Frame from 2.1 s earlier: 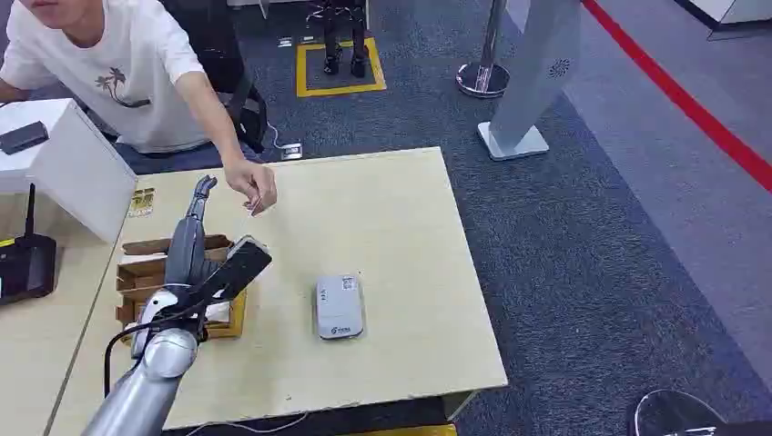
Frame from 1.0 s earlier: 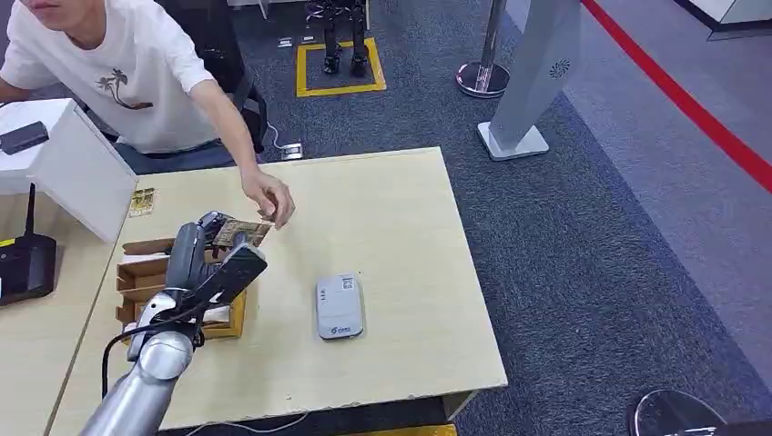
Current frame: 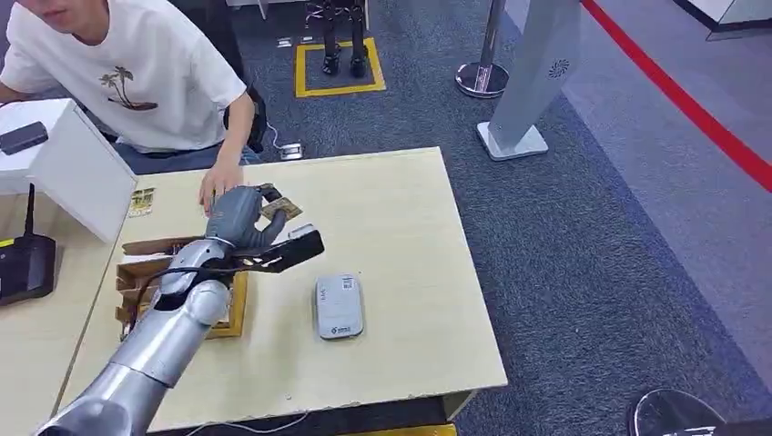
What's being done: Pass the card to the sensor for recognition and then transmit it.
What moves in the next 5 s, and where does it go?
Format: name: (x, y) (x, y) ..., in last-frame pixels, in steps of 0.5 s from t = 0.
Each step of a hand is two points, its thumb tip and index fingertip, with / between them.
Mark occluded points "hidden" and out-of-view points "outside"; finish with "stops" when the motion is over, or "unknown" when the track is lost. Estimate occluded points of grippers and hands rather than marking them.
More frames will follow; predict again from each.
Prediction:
yellow printed card: (281, 211) (333, 252) (328, 271) (320, 284) (293, 264) (245, 215) (209, 181) (175, 151) hidden hidden (137, 201)
grey five-fingered robot hand: (281, 213)/(279, 196) (334, 252)/(332, 235) (330, 273)/(328, 256) (321, 288)/(320, 270) (287, 269)/(289, 251) (234, 220)/(230, 202) (216, 217)/(201, 196) (202, 219)/(175, 191) (201, 205)/(188, 160) (229, 190)/(241, 126) (229, 240)/(236, 169)
human hand: (201, 201)/(207, 214) (195, 216)/(245, 254) (189, 222)/(235, 255) (189, 225)/(231, 255) (213, 216)/(252, 244) (241, 201)/(264, 214) (215, 173)/(225, 183) (178, 142)/(188, 152) outside outside (135, 191)/(137, 204)

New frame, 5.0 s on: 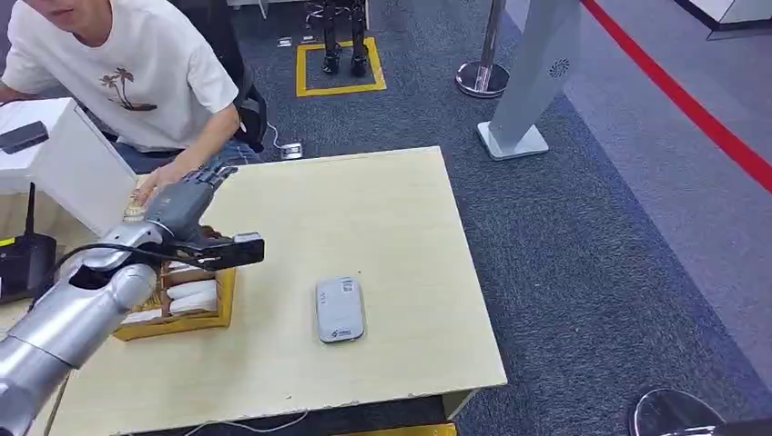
yellow cardboard box with dividers: (169, 283) (169, 283) (188, 281) stops
yellow printed card: (192, 312) (192, 312) (210, 311) hidden (212, 304) (217, 292) (218, 297) (212, 302) (208, 307) stops
grey five-fingered robot hand: (229, 240)/(236, 169) (212, 261)/(207, 190) (209, 270)/(190, 186) (225, 310)/(194, 227) (211, 302)/(188, 229) (171, 281)/(158, 204) (176, 261)/(155, 191) (175, 259)/(149, 217) (176, 252)/(146, 232) (186, 225)/(151, 199) (174, 235)/(118, 201)
human hand: (135, 191)/(137, 204) (116, 230)/(111, 246) (140, 229)/(133, 246) (135, 229)/(133, 248) (138, 222)/(135, 240) (161, 210)/(164, 225) (195, 267)/(217, 291) (188, 285)/(207, 301) (181, 301)/(198, 312) (172, 311)/(185, 329) (174, 255)/(184, 269)

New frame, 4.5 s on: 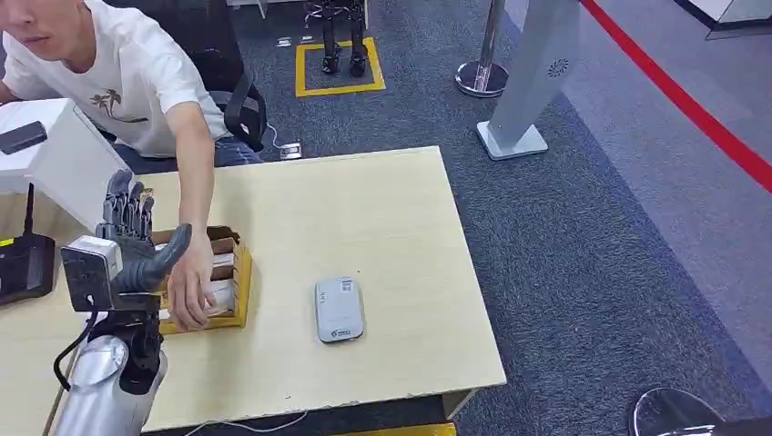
grey five-fingered robot hand: (186, 225)/(151, 199) (174, 235)/(118, 201) (162, 245)/(86, 204) (165, 266)/(93, 210) (168, 288)/(100, 216) (154, 296)/(109, 204) (154, 299)/(122, 212) (133, 313)/(119, 228) (112, 327)/(116, 244) (90, 341)/(113, 260) (112, 338)/(126, 257)
human hand: (172, 311)/(185, 329) (174, 255)/(184, 269) (176, 199)/(183, 210) (175, 196)/(182, 210) (174, 193)/(180, 210) (174, 190)/(176, 200) (185, 84)/(193, 104) (182, 118)/(191, 137) (180, 153)/(190, 170) (177, 187)/(188, 204) (177, 188)/(188, 204)

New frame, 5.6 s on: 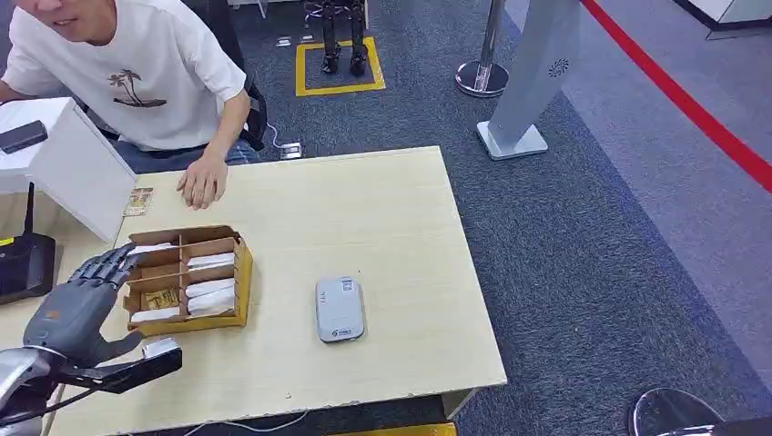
grey five-fingered robot hand: (139, 335)/(141, 254) (164, 338)/(160, 261) (179, 367)/(180, 288) (181, 361)/(180, 282) (184, 354)/(180, 277) (187, 347)/(180, 271) (191, 343)/(184, 265) (197, 344)/(191, 267) (193, 335)/(192, 281) (187, 324)/(191, 304) (183, 322)/(189, 317)

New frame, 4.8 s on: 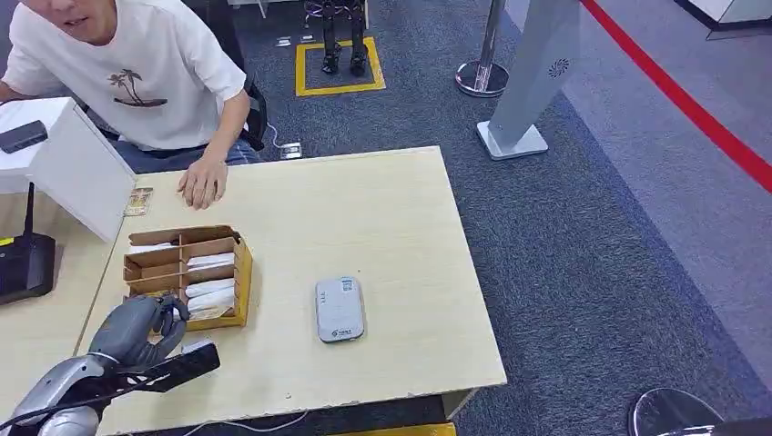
grey five-fingered robot hand: (183, 322)/(188, 317) (183, 322)/(189, 318) (195, 331)/(189, 285) (197, 339)/(188, 264) (180, 345)/(179, 267) (171, 346)/(173, 269) (182, 339)/(185, 263) (193, 332)/(196, 257) (197, 328)/(202, 251) (198, 327)/(207, 248) (202, 331)/(215, 255)

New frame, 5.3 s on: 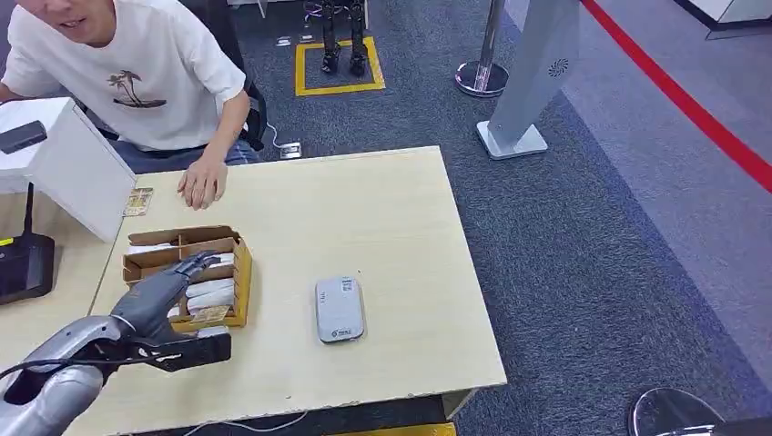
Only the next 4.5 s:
grey five-fingered robot hand: (205, 334)/(220, 259) (224, 347)/(236, 273) (239, 356)/(247, 283) (232, 352)/(239, 280) (221, 356)/(227, 283) (208, 358)/(212, 284) (208, 346)/(209, 274) (216, 329)/(214, 257) (222, 328)/(220, 256) (226, 330)/(224, 258)

